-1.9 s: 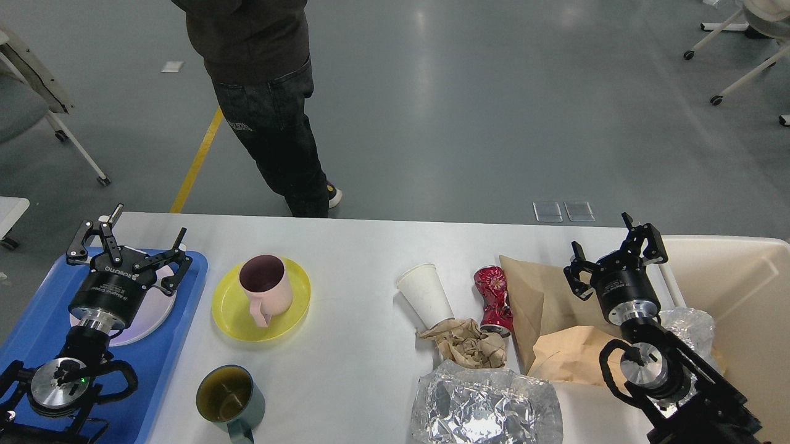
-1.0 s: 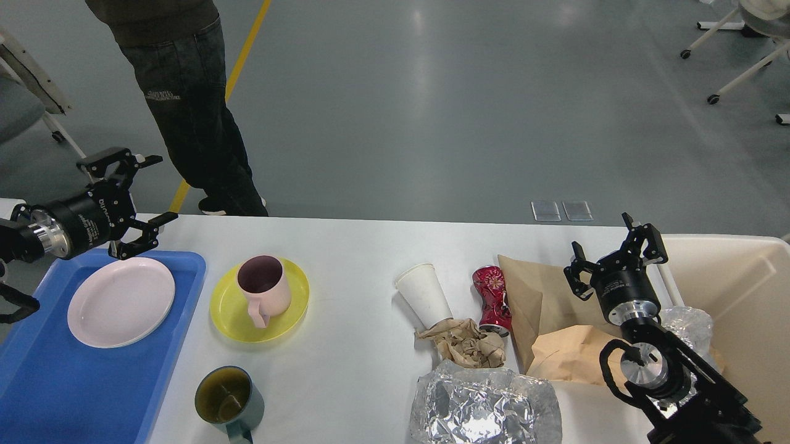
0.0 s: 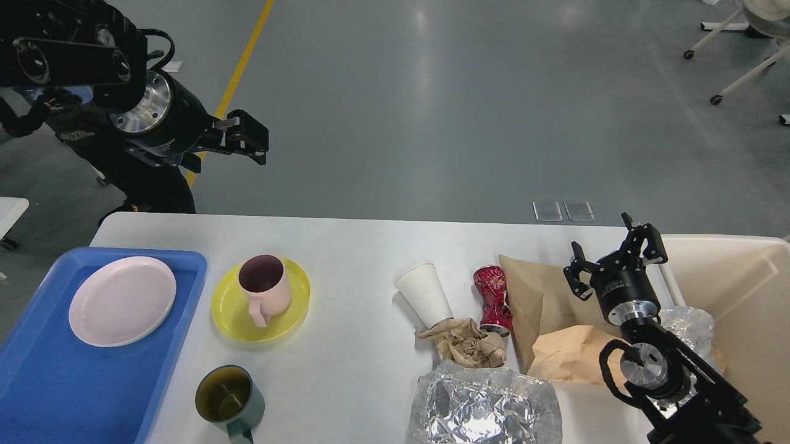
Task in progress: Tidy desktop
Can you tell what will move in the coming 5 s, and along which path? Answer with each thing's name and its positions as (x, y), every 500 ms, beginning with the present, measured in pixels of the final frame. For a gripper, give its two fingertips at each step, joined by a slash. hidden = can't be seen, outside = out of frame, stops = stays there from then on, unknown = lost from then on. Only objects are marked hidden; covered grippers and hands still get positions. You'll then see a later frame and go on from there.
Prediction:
dark green mug: (230, 401) (230, 401) (230, 401) (230, 401) (230, 401) (229, 398) (228, 390) (202, 368) (120, 370) (38, 372) (12, 373)
robot's left gripper: (263, 157)/(204, 164) (283, 243)/(208, 241) (292, 304)/(223, 306) (235, 366)/(173, 368) (223, 398)/(167, 403) (213, 414)/(202, 415) (211, 408)/(211, 408) (176, 346)/(176, 346) (79, 307)/(79, 307) outside outside

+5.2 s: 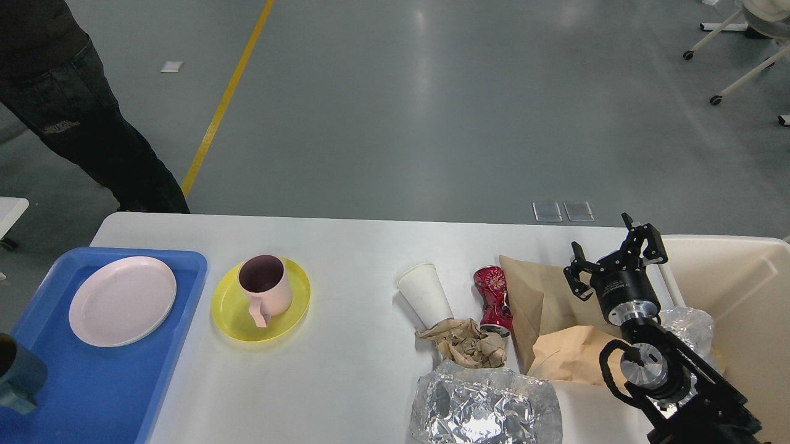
dark green mug: (11, 374) (27, 385) stops
robot's left gripper: outside outside (11, 304)/outside (170, 215)/(102, 233) (271, 243)/(195, 246) (272, 236)/(205, 244) (285, 261)/(233, 272) (262, 261)/(215, 273) (266, 276)/(222, 291) (262, 283)/(240, 290) (249, 293)/(248, 293)

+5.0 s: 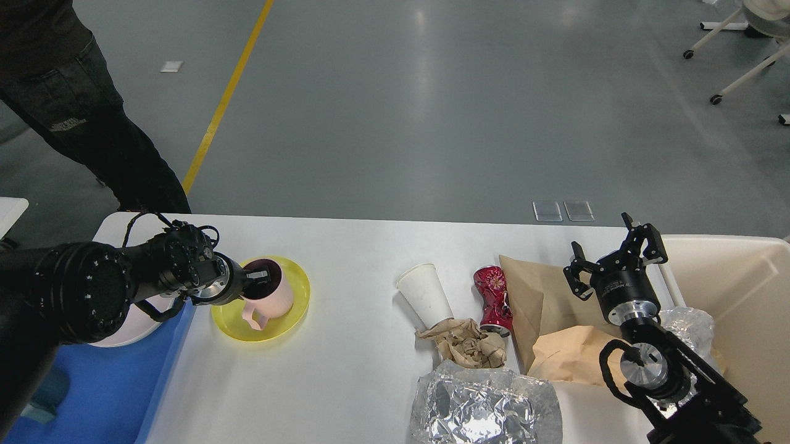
pink mug: (265, 291) (259, 277) (252, 261) (253, 257) (189, 279) (110, 373) (106, 392) stops
robot's left gripper: (248, 293)/(248, 293) (253, 293)/(253, 293) (230, 252)/(230, 252) (228, 256)/(228, 256) (143, 295)/(143, 295) (81, 380)/(81, 380) (104, 385)/(55, 402) (85, 378)/(21, 402) (167, 265)/(99, 277) (302, 219)/(229, 221) (300, 230)/(243, 246)

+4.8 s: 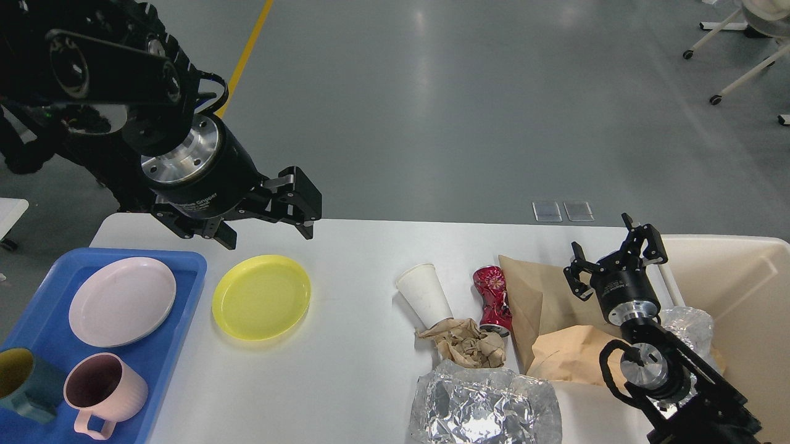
yellow plate: (262, 298) (262, 298) (262, 298) (262, 298) (270, 299) (276, 291) (260, 242) (241, 195) (186, 185) (107, 241) (95, 277)
robot's left gripper: (306, 232)/(238, 242) (248, 246)/(213, 282) (259, 299)/(229, 339) (252, 318)/(238, 346) (255, 333)/(253, 339) (262, 341)/(262, 341) (236, 304)/(236, 304) (182, 220)/(182, 220) (130, 227)/(130, 227) (48, 307)/(48, 307) (62, 321)/(62, 321)

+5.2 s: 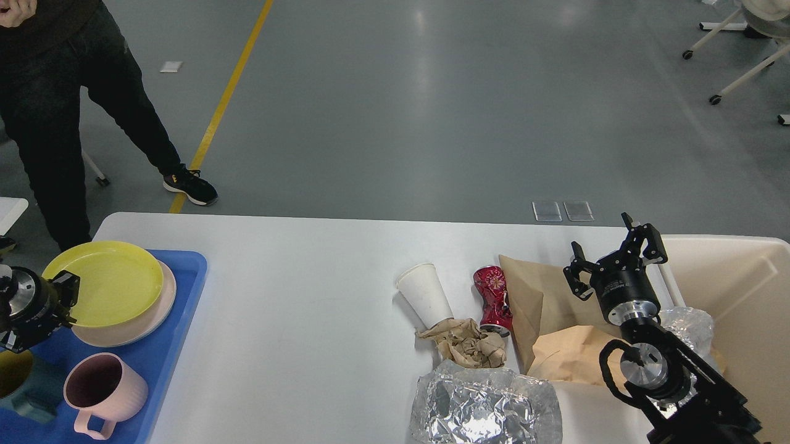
yellow plate: (102, 284) (122, 300) stops
robot's left gripper: (74, 319)/(66, 330) (100, 290)/(64, 335) (110, 177)/(98, 227) (184, 105)/(222, 147) (156, 170)/(208, 199) (167, 196)/(220, 221) (145, 193)/(202, 214) (93, 181)/(156, 199) (161, 216)/(214, 235) stops

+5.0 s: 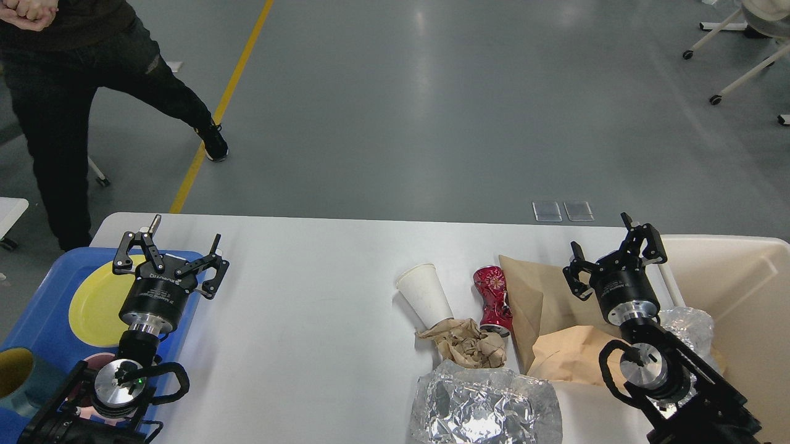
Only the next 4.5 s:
robot's right gripper: (621, 209)/(575, 236) (621, 209)/(576, 236) (621, 209)/(576, 236) (632, 203)/(584, 228) (694, 195)/(641, 220) (645, 221)/(600, 249) (612, 203)/(567, 233) (610, 161)/(573, 199) (534, 170)/(565, 198) (538, 215)/(601, 217)

